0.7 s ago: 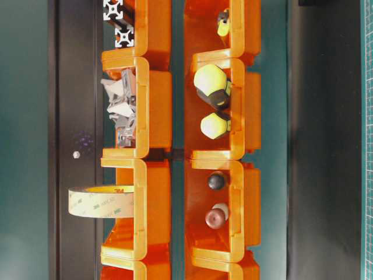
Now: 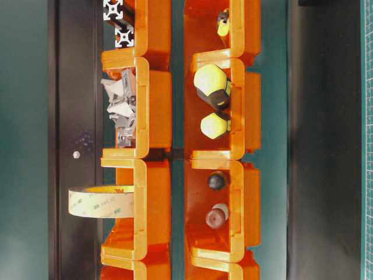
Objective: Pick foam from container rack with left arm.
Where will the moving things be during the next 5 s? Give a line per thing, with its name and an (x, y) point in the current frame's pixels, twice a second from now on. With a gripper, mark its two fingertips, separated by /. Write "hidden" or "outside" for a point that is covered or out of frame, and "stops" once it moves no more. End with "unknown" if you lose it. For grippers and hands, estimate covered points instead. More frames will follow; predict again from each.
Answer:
roll of 3M foam tape: (107, 202) (107, 202) (107, 202) (107, 202) (107, 202) (101, 198) (72, 187) (22, 182) (107, 202) (259, 212) (268, 212)
black robot gripper: outside outside (41, 239)/(87, 279) (51, 215)/(99, 252) (56, 174)/(100, 209) (57, 165)/(87, 196) (50, 163)/(62, 177) outside outside (302, 272)/(275, 250) (306, 264)/(281, 241)

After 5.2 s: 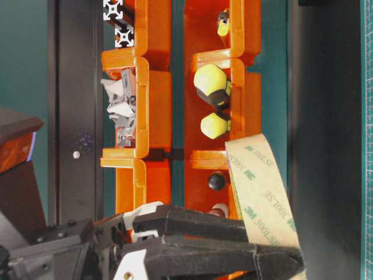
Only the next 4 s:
black robot gripper: (302, 261)/(279, 237) (315, 272)/(281, 228) (206, 279)/(176, 237) outside outside outside outside outside outside

